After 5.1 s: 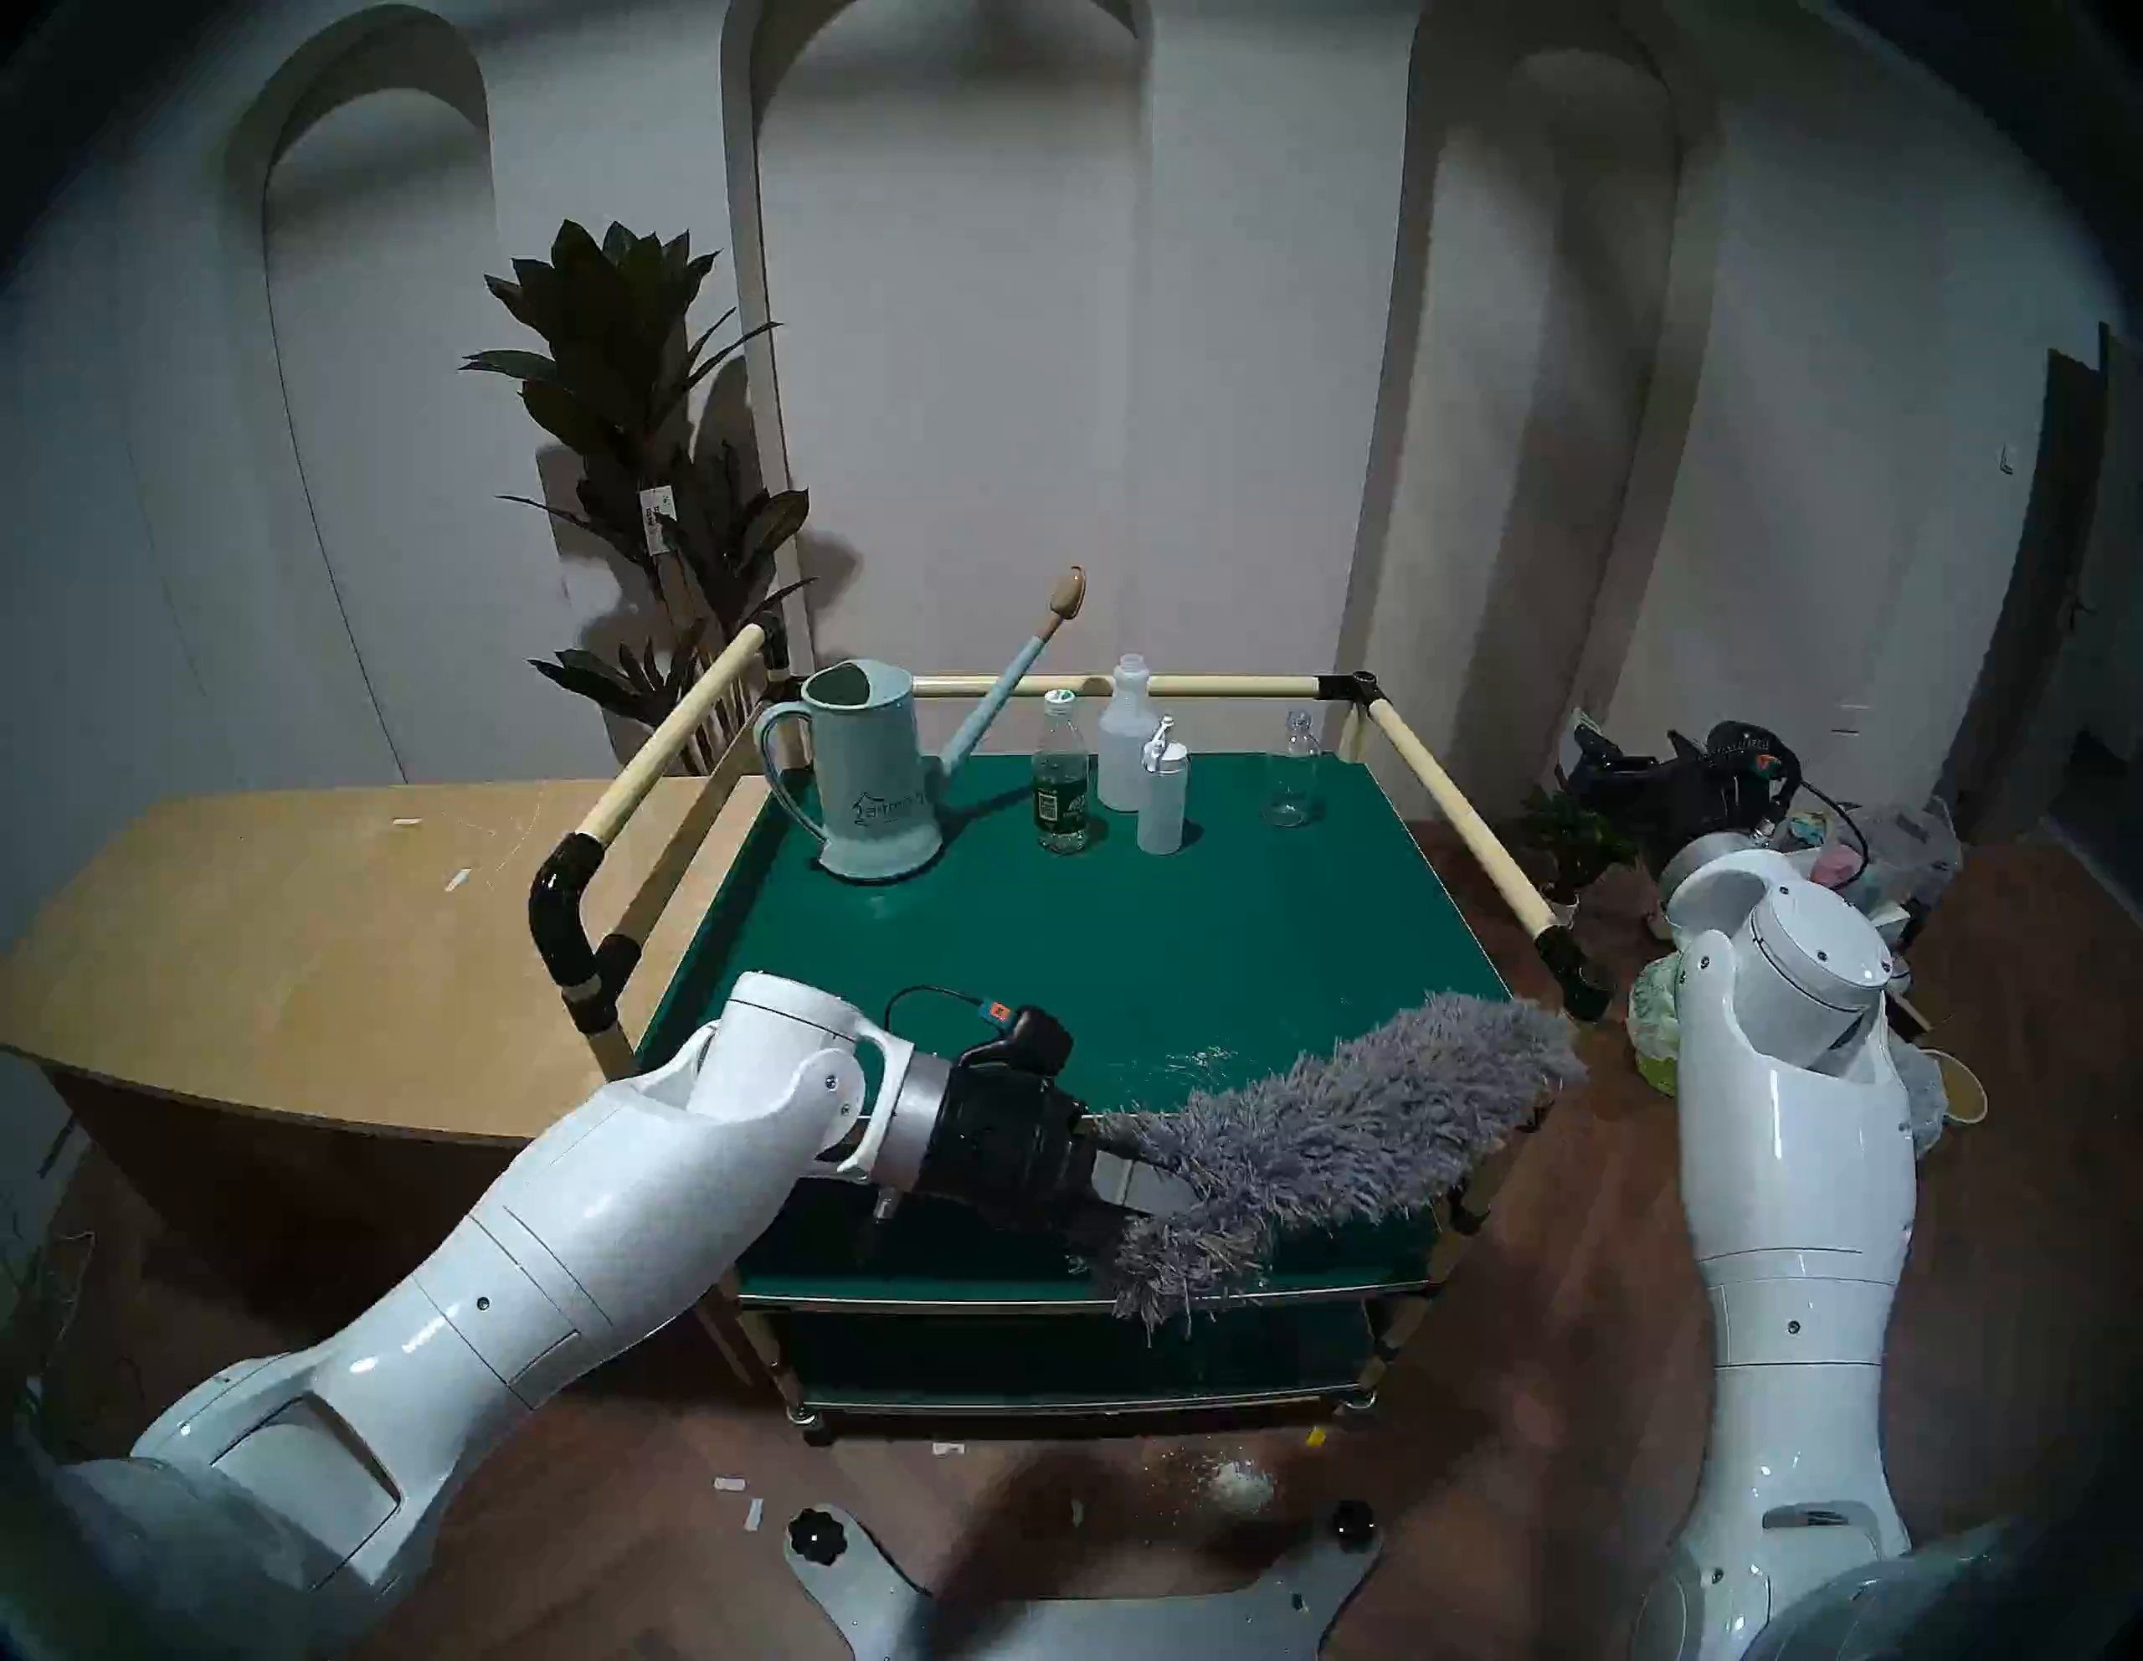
grey fluffy duster: [1323, 1145] [1171, 1076] [990, 1037] [801, 1029] [730, 1011] [781, 1064] [815, 1067] [867, 1075] [938, 1065] [1051, 1065] [1166, 1075]
robot's left gripper: [1203, 1207]/[1205, 1208] [1069, 1140]/[1071, 1140] [912, 1107]/[914, 1107] [722, 1111]/[724, 1110] [675, 1108]/[677, 1107] [723, 1179]/[725, 1178] [752, 1170]/[754, 1170] [790, 1176]/[791, 1175] [862, 1159]/[865, 1159] [973, 1150]/[975, 1150] [1091, 1153]/[1094, 1153]
robot's right gripper: [1655, 724]/[1562, 706] [1595, 725]/[1504, 712] [1520, 716]/[1431, 707] [1457, 710]/[1369, 706] [1421, 690]/[1331, 690] [1415, 681]/[1322, 683] [1434, 674]/[1340, 674] [1486, 690]/[1391, 683] [1559, 700]/[1464, 687] [1637, 707]/[1542, 688] [1709, 726]/[1619, 701]

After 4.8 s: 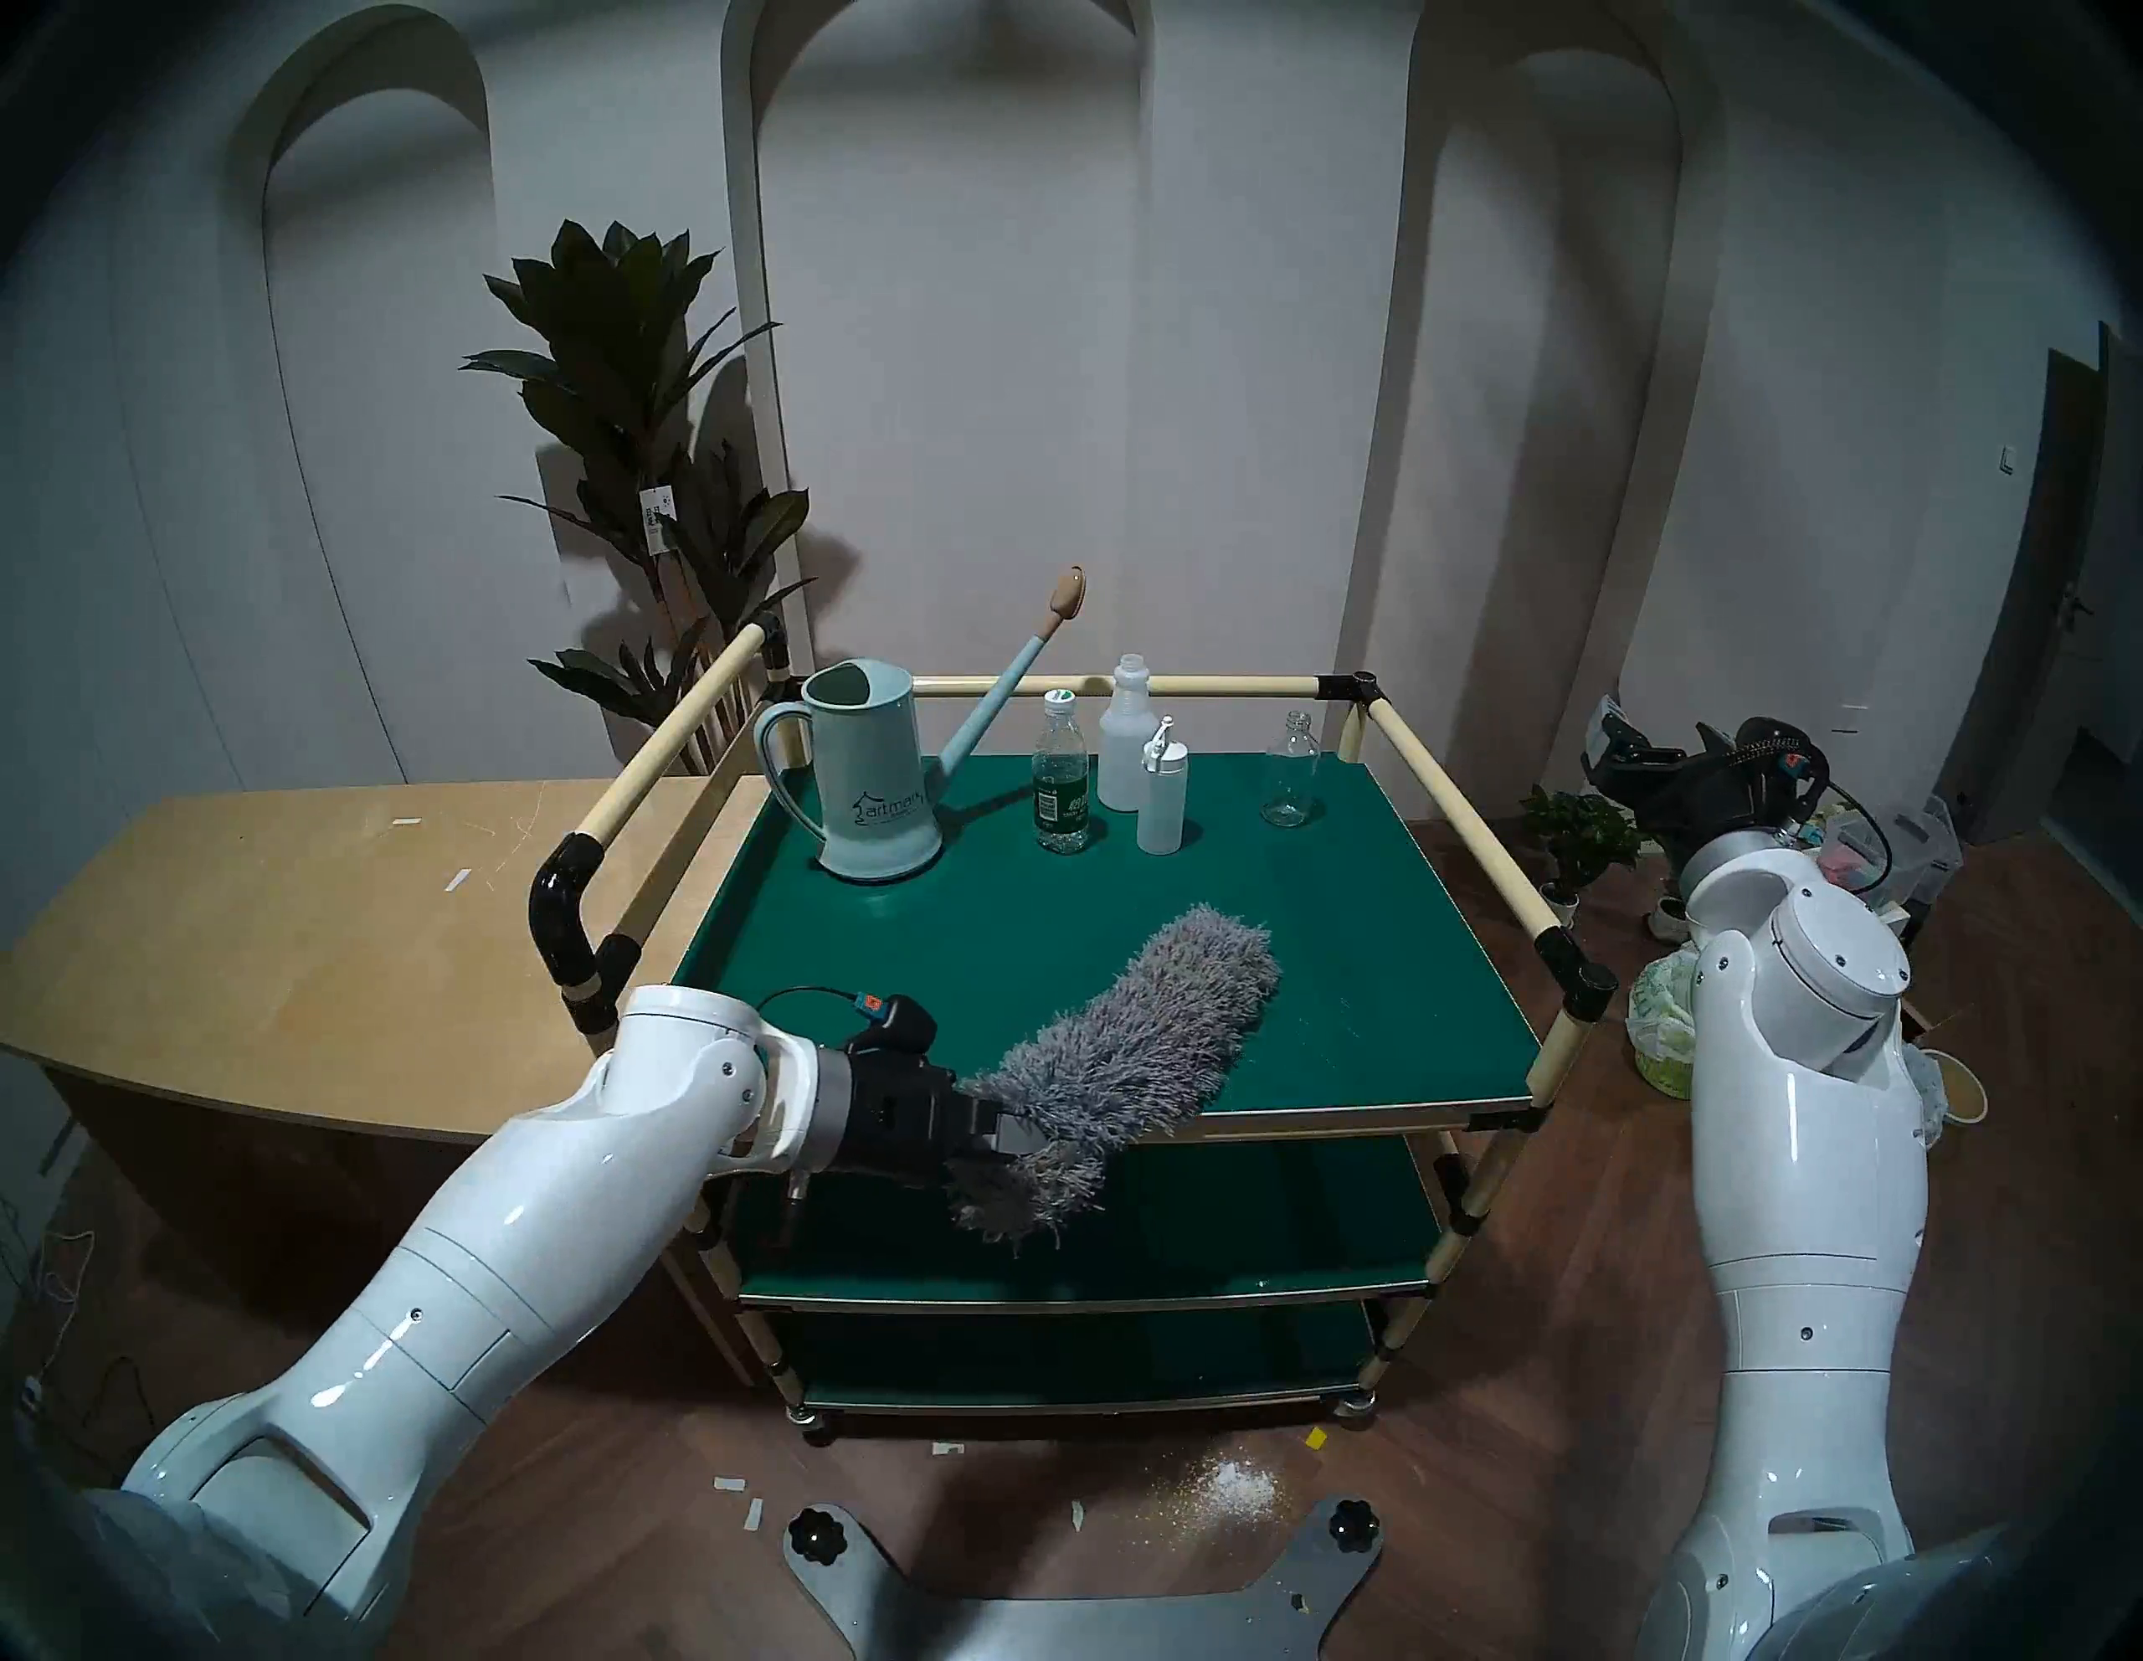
grey fluffy duster: [1115, 1068] [1221, 1089] [1310, 1156] [1353, 1298] [1300, 1330] [1207, 1334] [1142, 1298] [1152, 1270] [1132, 1248] [1015, 1092] [927, 984]
robot's left gripper: [1030, 1147]/[1033, 1147] [1137, 1164]/[1139, 1164] [1222, 1229]/[1224, 1229] [1268, 1365]/[1270, 1365] [1210, 1392]/[1212, 1392] [1145, 1413]/[1147, 1413] [1043, 1335]/[1045, 1336] [1071, 1359]/[1074, 1361] [1030, 1311]/[1032, 1313] [909, 1154]/[911, 1156] [790, 985]/[792, 986]
robot's right gripper: [1679, 714]/[1586, 692] [1732, 734]/[1644, 707] [1729, 754]/[1644, 729] [1690, 768]/[1605, 752] [1666, 759]/[1580, 748] [1577, 738]/[1492, 731] [1536, 724]/[1452, 719] [1532, 704]/[1448, 696] [1517, 690]/[1434, 682] [1468, 686]/[1385, 682] [1395, 682]/[1313, 683]

